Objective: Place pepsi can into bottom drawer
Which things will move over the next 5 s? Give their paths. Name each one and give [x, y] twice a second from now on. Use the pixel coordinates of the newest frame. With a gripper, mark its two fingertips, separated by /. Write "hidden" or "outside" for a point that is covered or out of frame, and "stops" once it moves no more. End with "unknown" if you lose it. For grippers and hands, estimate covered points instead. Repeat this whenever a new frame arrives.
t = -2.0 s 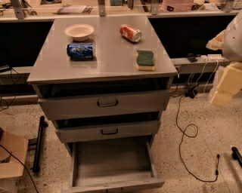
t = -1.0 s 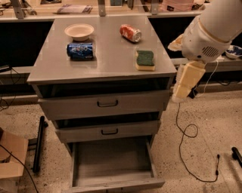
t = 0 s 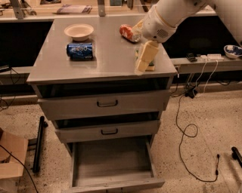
blue pepsi can: [81, 51] [81, 51] [81, 51] [81, 51] [81, 51] [81, 51] [80, 51] [78, 52] [78, 49] [83, 47] [91, 43]
robot gripper with yellow fingers: [138, 73]/[132, 31] [132, 73]/[125, 33] [121, 73]/[112, 37] [108, 72]/[100, 38] [96, 71]/[90, 39] [91, 69]/[84, 37] [85, 68]/[80, 39] [82, 62]/[79, 43] [82, 58]/[79, 41] [88, 57]/[83, 38] [98, 54]/[91, 34]

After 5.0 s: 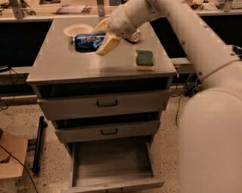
blue pepsi can: [91, 43] [100, 56] [110, 93] [112, 128] [112, 132] [113, 141] [114, 149] [113, 150] [111, 152] [109, 154] [109, 155]
robot gripper with yellow fingers: [98, 54]/[91, 34] [106, 69]/[100, 44] [117, 106]/[109, 81] [119, 138]/[111, 117] [119, 142]/[112, 122] [118, 150]/[113, 131] [117, 157]/[115, 140] [116, 158]/[114, 141] [113, 159]/[112, 144] [111, 162]/[111, 147] [111, 163]/[111, 149]

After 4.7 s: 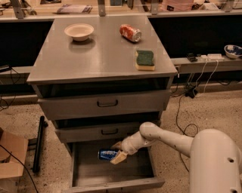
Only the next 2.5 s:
blue pepsi can: [109, 155] [110, 156] [109, 159] [109, 164] [109, 169] [109, 171]
robot gripper with yellow fingers: [111, 162]/[111, 148] [110, 163]/[111, 149] [110, 166]/[112, 152] [109, 171]/[112, 157] [109, 175]/[113, 162] [110, 179]/[114, 159]

